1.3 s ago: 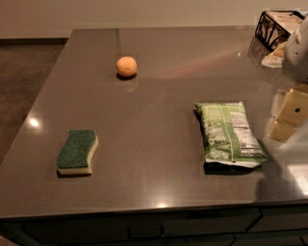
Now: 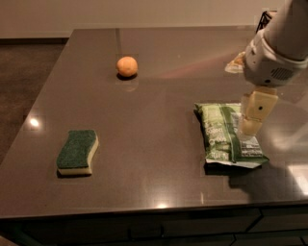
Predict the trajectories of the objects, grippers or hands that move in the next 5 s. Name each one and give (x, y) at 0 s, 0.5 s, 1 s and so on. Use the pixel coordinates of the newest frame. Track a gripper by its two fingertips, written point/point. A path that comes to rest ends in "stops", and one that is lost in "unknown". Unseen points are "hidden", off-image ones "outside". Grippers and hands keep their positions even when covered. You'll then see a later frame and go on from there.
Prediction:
green chip bag: (229, 135) (229, 135) (229, 135) (229, 135) (229, 135) (228, 135) (219, 128) (205, 118) (187, 109) (160, 112) (135, 124)
robot gripper: (226, 69)/(244, 136) (215, 77)/(248, 136) (204, 84)/(252, 136) (197, 92)/(253, 137) (196, 102)/(247, 139) (196, 112)/(241, 141) (194, 112)/(227, 135) (192, 108)/(210, 124) (178, 98)/(189, 114) (152, 99)/(161, 114) (127, 111)/(136, 126)

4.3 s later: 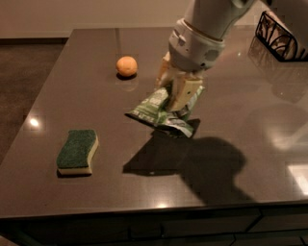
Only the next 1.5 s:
green chip bag: (168, 108) (143, 120) (128, 128) (119, 135)
robot gripper: (160, 95)/(170, 111) (135, 107)/(144, 122) (121, 115)/(129, 130) (112, 121)/(119, 136)

